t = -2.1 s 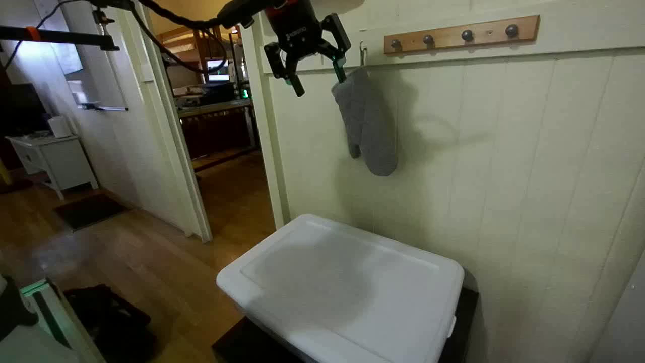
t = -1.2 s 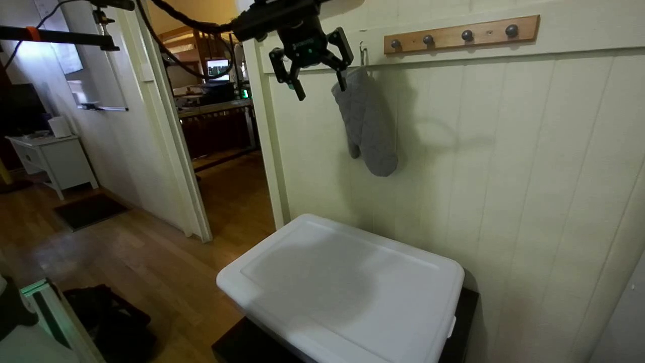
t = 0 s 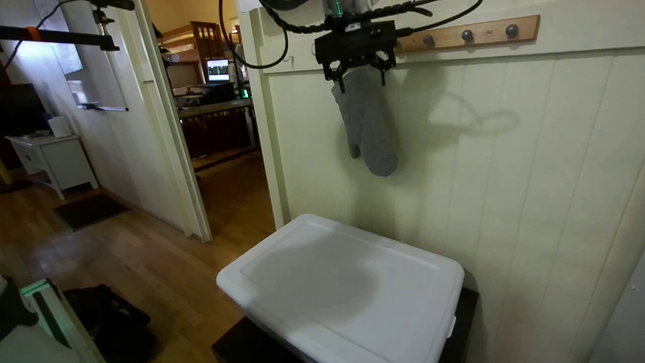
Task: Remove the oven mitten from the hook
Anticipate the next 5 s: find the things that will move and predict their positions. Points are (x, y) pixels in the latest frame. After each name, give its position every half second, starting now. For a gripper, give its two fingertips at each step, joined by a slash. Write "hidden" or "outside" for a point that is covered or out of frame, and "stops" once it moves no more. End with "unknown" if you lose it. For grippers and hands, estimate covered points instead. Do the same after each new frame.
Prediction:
grey oven mitten: (368, 121) (368, 121) (368, 121) (368, 121) (366, 121) (359, 120) (359, 112) (363, 98) (361, 103) (368, 98) (388, 105)
gripper: (382, 84)/(345, 91) (388, 85)/(352, 93) (381, 97)/(347, 105) (388, 100)/(355, 108) (382, 112)/(354, 118) (370, 120)/(360, 122) (369, 109)/(366, 110) (371, 90)/(368, 91) (369, 87)/(366, 89) (375, 72)/(371, 73) (391, 67)/(387, 68)

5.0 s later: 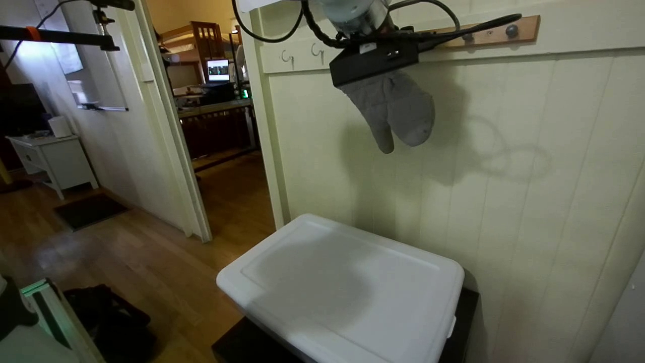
grey oven mitten: (388, 105) (394, 106) (400, 107) (406, 109) (409, 107) (415, 98) (409, 103) (391, 118) (372, 127) (364, 128) (361, 124)
gripper: (391, 67)/(387, 68) (396, 64)/(392, 66) (401, 76)/(397, 77) (405, 82)/(402, 83) (410, 78)/(406, 78) (414, 60)/(410, 61) (409, 70)/(405, 71) (395, 93)/(391, 94) (370, 112)/(367, 113) (372, 109)/(368, 109) (361, 112)/(358, 112)

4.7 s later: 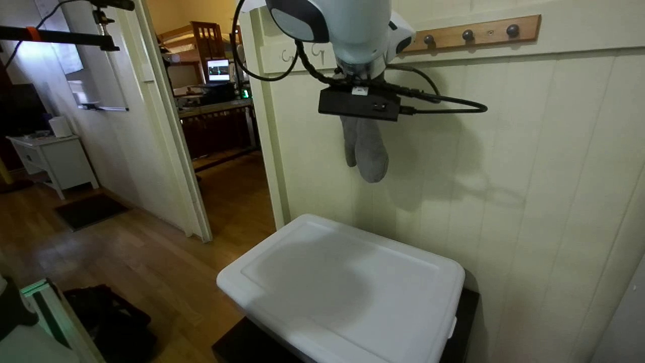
grey oven mitten: (363, 128) (360, 122) (356, 113) (349, 99) (348, 102) (347, 104) (344, 107) (341, 110) (340, 110) (339, 111) (346, 112)
gripper: (368, 111)/(364, 111) (360, 111)/(356, 111) (362, 99)/(358, 99) (352, 80)/(349, 80) (359, 61)/(355, 62) (350, 77)/(346, 77) (340, 83)/(336, 84) (338, 88)/(334, 89) (338, 88)/(335, 89) (333, 90)/(330, 91) (335, 96)/(331, 96)

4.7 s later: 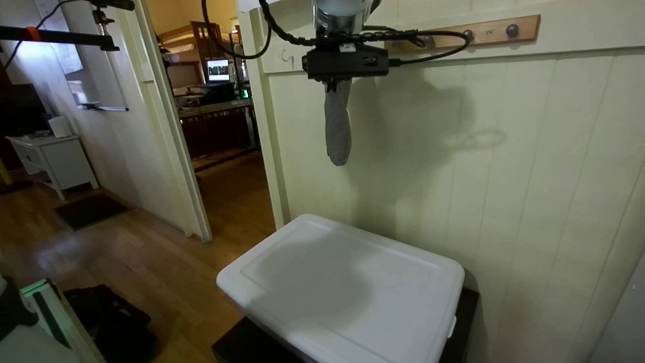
grey oven mitten: (339, 111) (353, 112) (367, 114) (378, 115) (372, 115) (367, 116) (366, 116) (366, 117) (365, 117) (355, 112) (341, 103)
gripper: (332, 91)/(329, 91) (338, 98)/(334, 98) (343, 101)/(334, 101) (360, 112)/(332, 111) (371, 107)/(336, 108) (371, 107)/(337, 112) (376, 101)/(342, 109) (376, 89)/(343, 99) (373, 87)/(343, 99) (364, 94)/(347, 101) (350, 86)/(346, 87)

